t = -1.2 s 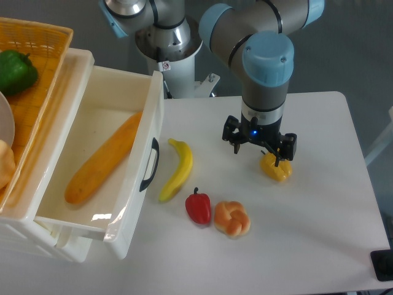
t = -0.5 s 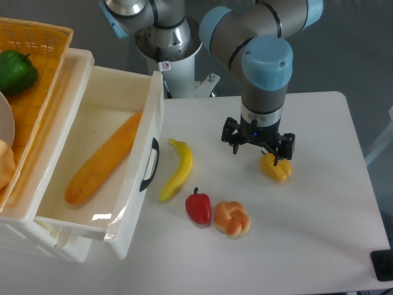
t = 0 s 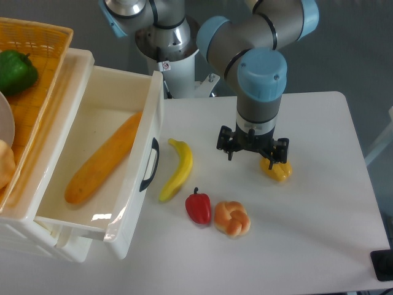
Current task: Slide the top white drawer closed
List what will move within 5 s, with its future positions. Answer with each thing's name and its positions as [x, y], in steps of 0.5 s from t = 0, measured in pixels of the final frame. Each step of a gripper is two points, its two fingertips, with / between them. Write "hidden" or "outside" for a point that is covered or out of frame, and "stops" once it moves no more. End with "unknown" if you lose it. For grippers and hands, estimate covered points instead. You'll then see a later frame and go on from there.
top white drawer with black handle: [104, 157] [104, 157] [104, 157] [104, 157] [104, 157] [102, 157] [99, 156] [94, 155] [85, 153] [78, 151] [70, 149]
long orange baguette: [105, 158] [105, 158] [105, 158] [105, 158] [105, 158] [101, 157] [96, 157] [90, 156] [78, 154] hidden hidden
gripper: [269, 166]/[232, 158] [252, 181]/[215, 173] [236, 188]/[201, 182] [218, 191]/[183, 184] [205, 194]/[171, 186] [198, 194]/[164, 186] [194, 193]/[160, 184] [184, 193]/[150, 183] [171, 194]/[137, 182] [157, 194]/[124, 180] [150, 193]/[117, 179]

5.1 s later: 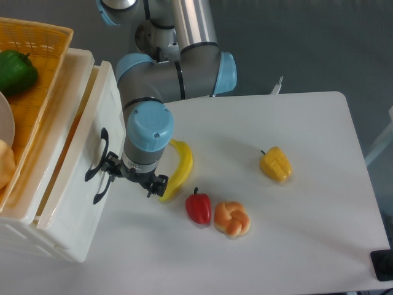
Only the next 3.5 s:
top white drawer with black handle: [69, 149] [63, 147] stops
gripper: [148, 193]/[115, 179] [141, 192]/[108, 177] [140, 192]/[107, 177] [140, 192]/[106, 176] [141, 192]/[108, 176] [195, 196]/[159, 184] [276, 182]/[242, 165] [331, 150]/[298, 133]

